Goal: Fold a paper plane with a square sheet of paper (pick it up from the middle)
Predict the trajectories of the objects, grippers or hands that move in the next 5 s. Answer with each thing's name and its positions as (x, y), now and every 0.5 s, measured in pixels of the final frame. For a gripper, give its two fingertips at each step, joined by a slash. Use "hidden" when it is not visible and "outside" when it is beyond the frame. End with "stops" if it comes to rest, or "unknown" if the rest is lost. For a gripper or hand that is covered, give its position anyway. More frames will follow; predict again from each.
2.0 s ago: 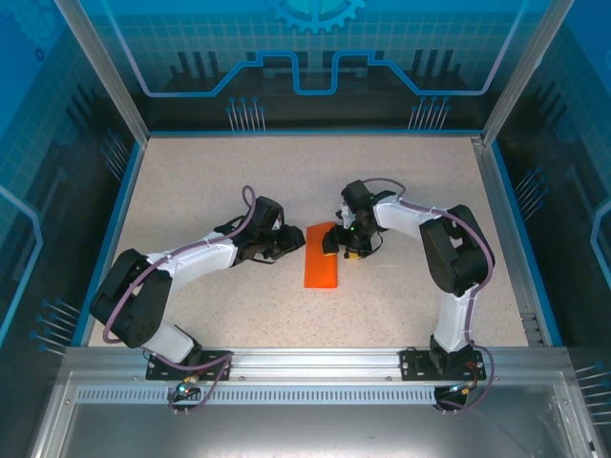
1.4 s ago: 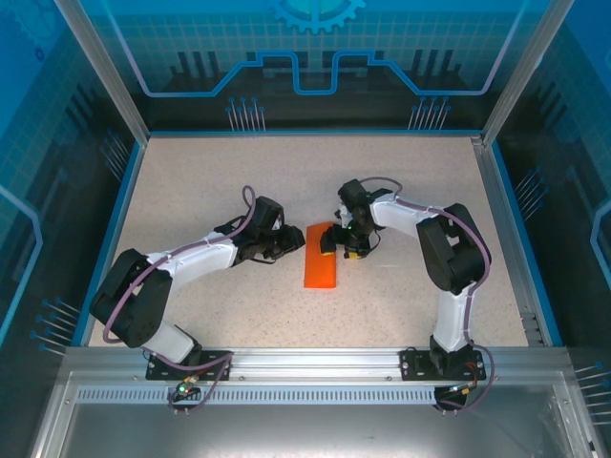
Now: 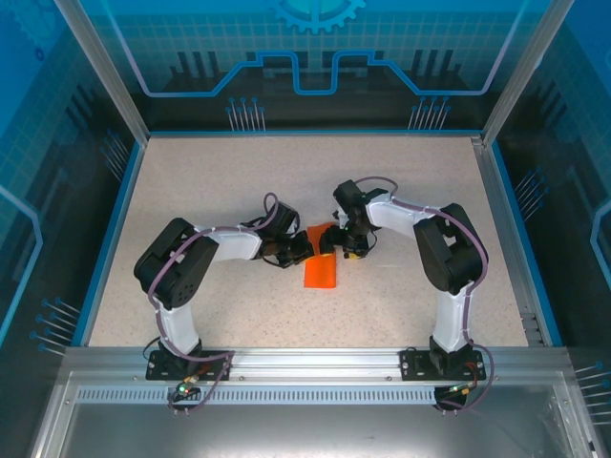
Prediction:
robot's right gripper: (326, 255)/(347, 258) (333, 245)/(350, 248) (327, 254)/(327, 254) (325, 258)/(325, 258) (329, 259)/(329, 259) (331, 262)/(331, 262) (330, 267)/(331, 267) (331, 273)/(332, 273) (330, 281)/(331, 281) (330, 288)/(331, 288) (330, 273)/(331, 273)

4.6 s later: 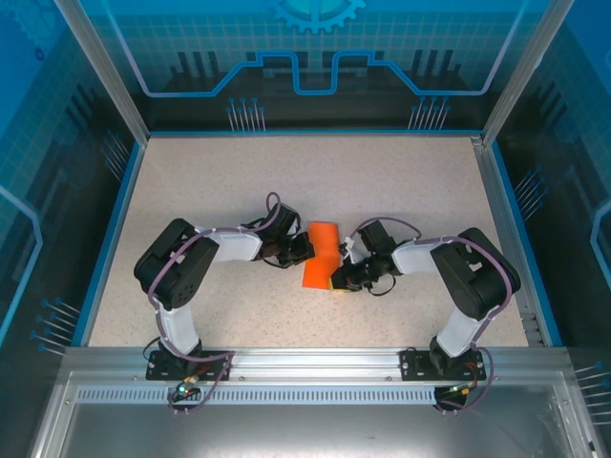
robot's right gripper: (330, 288)/(331, 288) (328, 261)/(329, 261) (330, 256)/(331, 256) (331, 242)/(333, 243) (333, 245)/(335, 246) (332, 238)/(334, 239) (334, 226)/(337, 227) (335, 230)/(338, 231) (335, 229)/(337, 231) (340, 230)/(345, 232) (347, 261)/(355, 262)

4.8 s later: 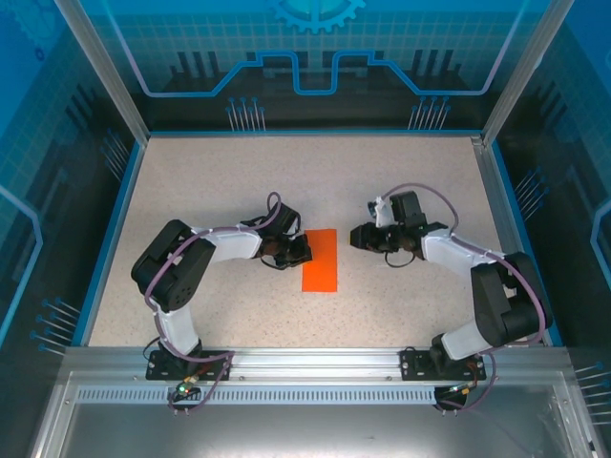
robot's left gripper: (309, 260)/(309, 260) (309, 258)/(311, 257) (307, 256)/(310, 255) (302, 259)/(306, 257) (302, 257)/(307, 255) (303, 257)/(308, 255) (302, 259)/(307, 256) (298, 265)/(306, 261) stops
robot's right gripper: (349, 240)/(355, 242) (342, 258)/(348, 258) (331, 262)/(339, 262) (333, 264)/(341, 263) (325, 274)/(332, 274) (320, 279)/(327, 279) (323, 274)/(330, 275) (323, 273)/(331, 274) (329, 271)/(339, 271) (329, 274)/(339, 273) (322, 272)/(334, 265)

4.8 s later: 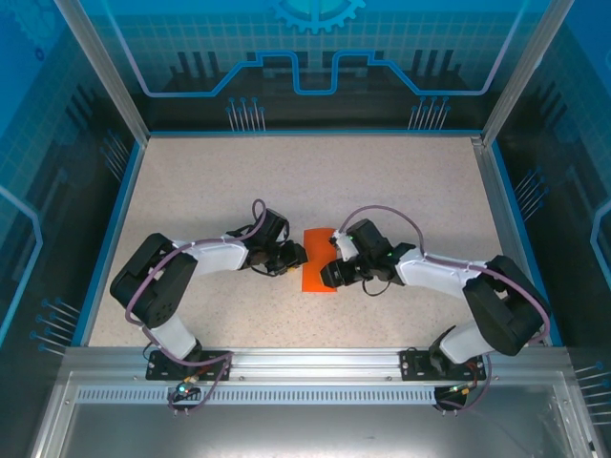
robot's left gripper: (297, 265)/(305, 261) (291, 257)/(298, 253) (279, 254)/(286, 249) (277, 257)/(285, 252) (279, 254)/(286, 250) (278, 256)/(285, 251) (279, 257)/(286, 252) (279, 257)/(287, 252) (291, 260)/(303, 251) (308, 259)/(315, 252) (313, 250)/(318, 245)
robot's right gripper: (323, 277)/(334, 273) (317, 285)/(325, 270) (325, 294)/(328, 278) (330, 298)/(331, 281) (330, 300)/(330, 282) (319, 294)/(319, 277) (319, 293)/(319, 276) (317, 282)/(318, 272) (319, 280)/(320, 269) (319, 280)/(321, 268) (320, 272)/(329, 253)

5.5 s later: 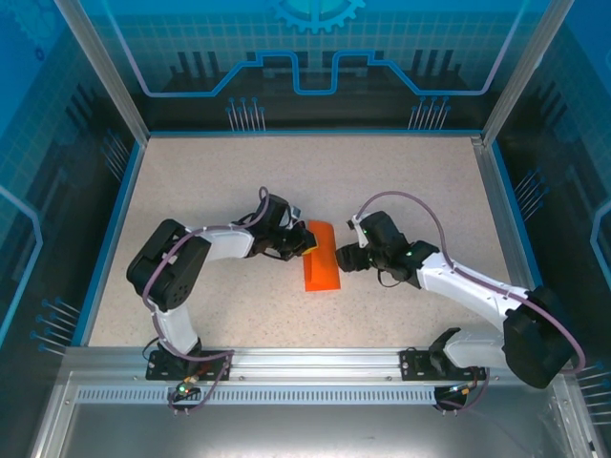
robot's left gripper: (317, 246)/(317, 246) (316, 248)/(316, 248) (316, 250)/(316, 250) (320, 251)/(320, 251) (319, 252)/(319, 252) (319, 252)/(320, 252) (304, 253)/(316, 248) (294, 254)/(308, 248) (294, 259)/(307, 253) (298, 262)/(309, 258) (299, 262)/(309, 258)
robot's right gripper: (340, 254)/(362, 246) (338, 257)/(359, 255) (317, 280)/(336, 270) (294, 296)/(316, 278) (303, 288)/(320, 275) (310, 283)/(316, 279) (314, 283)/(314, 283) (317, 277)/(318, 277) (323, 271)/(324, 271) (328, 271)/(329, 270) (328, 268)/(330, 267)

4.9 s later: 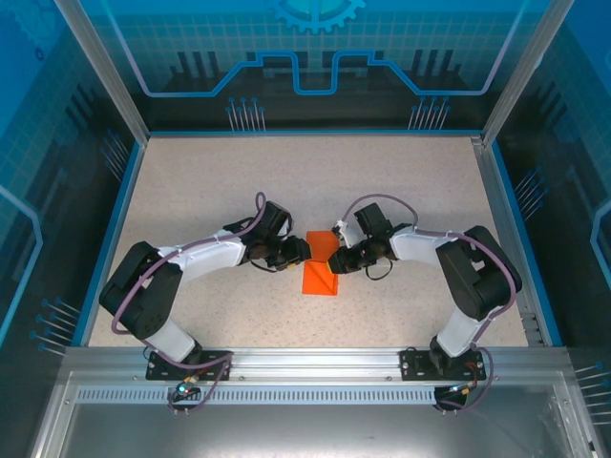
robot's left gripper: (299, 262)/(309, 258) (299, 262)/(309, 258) (300, 262)/(310, 259) (302, 262)/(311, 258) (303, 262)/(312, 259) (304, 262)/(313, 259) (309, 261)/(313, 260) (320, 256)/(321, 256) (322, 259)/(322, 259) (323, 261)/(323, 260) (322, 265)/(323, 265)

